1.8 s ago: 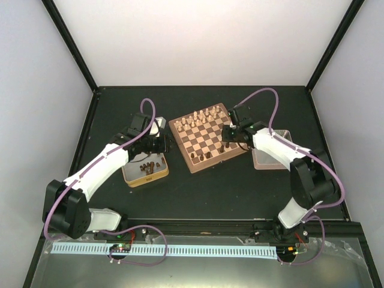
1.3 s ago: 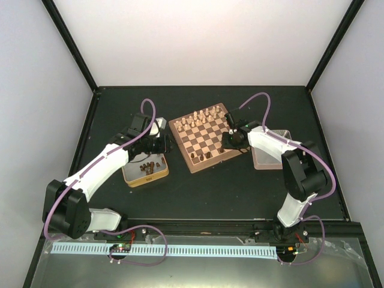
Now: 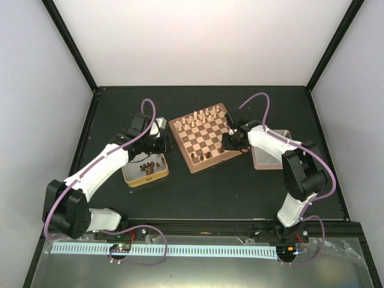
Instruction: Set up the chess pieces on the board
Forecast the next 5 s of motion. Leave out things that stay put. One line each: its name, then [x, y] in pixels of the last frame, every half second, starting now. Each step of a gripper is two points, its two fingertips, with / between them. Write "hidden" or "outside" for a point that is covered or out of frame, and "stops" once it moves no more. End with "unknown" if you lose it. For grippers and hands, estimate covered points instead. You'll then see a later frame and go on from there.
left gripper: [173, 140]/[173, 148] [173, 140]/[173, 148] [164, 141]/[164, 148] [160, 146]/[160, 152] [157, 149]/[157, 155] [156, 150]/[156, 154] [158, 146]/[158, 149] [186, 142]/[186, 145] [199, 146]/[198, 148] [200, 149]/[198, 151] [201, 150]/[198, 152]
right gripper: [226, 148]/[228, 145] [226, 149]/[227, 144] [228, 140]/[229, 135] [229, 143]/[229, 137] [229, 144]/[229, 138] [228, 144]/[229, 138] [229, 147]/[230, 141] [231, 149]/[232, 143] stops

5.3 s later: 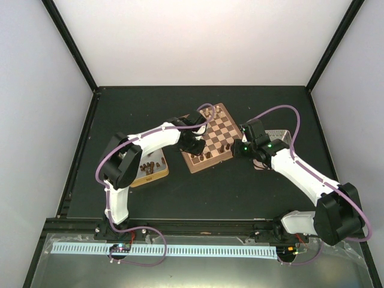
dark brown chess pawn: [149, 153] [149, 153] hidden hidden hidden hidden hidden [161, 140] [169, 136] [171, 136] [162, 136]
left gripper: [201, 149]/[198, 152] [199, 142]/[196, 148] [159, 148]/[158, 154] [154, 149]/[153, 155] [151, 150]/[150, 154] [152, 150]/[151, 153] [157, 146]/[157, 149] [161, 142]/[161, 145] [169, 139]/[169, 142] [171, 139]/[171, 142] [163, 139]/[163, 141]
right gripper: [232, 151]/[232, 145] [232, 151]/[232, 145] [232, 151]/[233, 145] [232, 151]/[233, 145] [233, 151]/[233, 145] [232, 151]/[233, 145] [225, 152]/[225, 145] [199, 152]/[199, 147] [183, 149]/[182, 144] [175, 143]/[174, 137] [164, 133]/[164, 129]

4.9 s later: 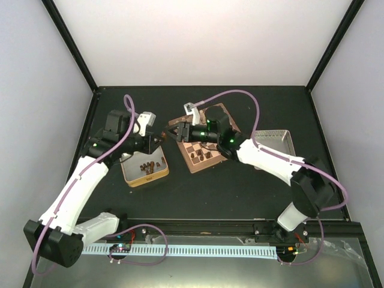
dark brown chess pawn: [164, 135] [155, 141] [154, 142] [155, 139] [164, 136] hidden hidden hidden hidden hidden hidden
left gripper: [164, 137]/[165, 140] [157, 144]/[157, 146] [154, 146]/[154, 151] [152, 147]/[152, 154] [151, 150]/[151, 157] [153, 151]/[153, 158] [155, 151]/[155, 158] stops
right gripper: [166, 133]/[166, 127] [156, 137]/[156, 134] [154, 137]/[154, 135] [156, 136]/[156, 134] [176, 136]/[176, 134] [194, 140]/[194, 137] [196, 139]/[196, 136] [196, 142]/[196, 139] [199, 145]/[199, 142] [203, 148]/[205, 146] [204, 150]/[206, 147]

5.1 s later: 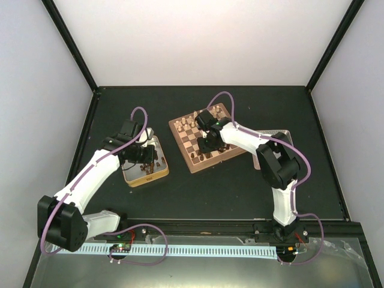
dark brown chess piece: hidden hidden hidden [161, 148] [162, 148] [163, 149] [164, 150] hidden [188, 147] stops
left gripper: [157, 152]/[157, 159] [157, 152]/[157, 158] [159, 151]/[159, 155] [163, 150]/[163, 153] [164, 150]/[164, 153] [166, 150]/[165, 153] [173, 148]/[172, 151] [188, 143]/[186, 144] stops
right gripper: [205, 150]/[206, 148] [198, 152]/[200, 147] [173, 157]/[174, 152] [159, 159]/[162, 151] [161, 156]/[163, 151] [175, 157]/[176, 153] [193, 156]/[194, 152] [216, 159]/[217, 154] stops

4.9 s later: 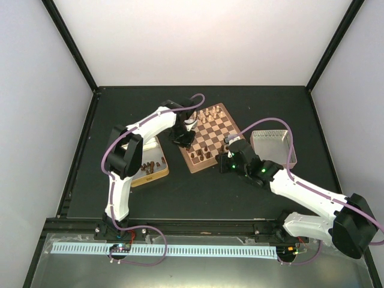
left gripper: [189, 146]/[186, 147] [190, 143]/[185, 145] [193, 149]/[190, 151] [198, 154]/[194, 156] [201, 157]/[197, 159] [200, 158]/[197, 160] [200, 155]/[198, 156] [201, 132]/[200, 134] [212, 129]/[210, 131] [207, 125]/[206, 127] [206, 128]/[204, 131]
right gripper: [215, 160]/[216, 155] [216, 160]/[217, 155] [218, 161]/[219, 156] [220, 161]/[221, 156] [221, 161]/[222, 157] [221, 161]/[222, 157] [219, 159]/[220, 154] [206, 146]/[208, 141] [199, 138]/[202, 133] [195, 135]/[199, 130] [196, 136]/[200, 131]

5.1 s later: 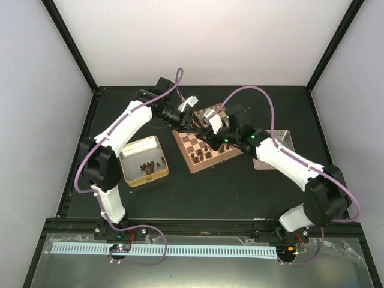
dark brown chess piece: hidden hidden [201, 127] [201, 122] [202, 119] [203, 119] [208, 123] [230, 133] hidden hidden hidden
left gripper: [206, 129]/[204, 131] [204, 135]/[202, 137] [201, 128]/[200, 131] [200, 119]/[200, 122] [201, 117]/[200, 120] [199, 116]/[201, 120] [194, 111]/[201, 120] [191, 121]/[191, 124] [188, 122]/[188, 126] stops
right gripper: [196, 136]/[200, 131] [196, 141]/[198, 135] [204, 136]/[203, 128] [205, 130]/[206, 118] [204, 125]/[205, 115] [204, 120]/[204, 116] [209, 123]/[209, 120] [232, 136]/[232, 132] [233, 143]/[233, 140] [229, 144]/[229, 141] [228, 144]/[228, 141]

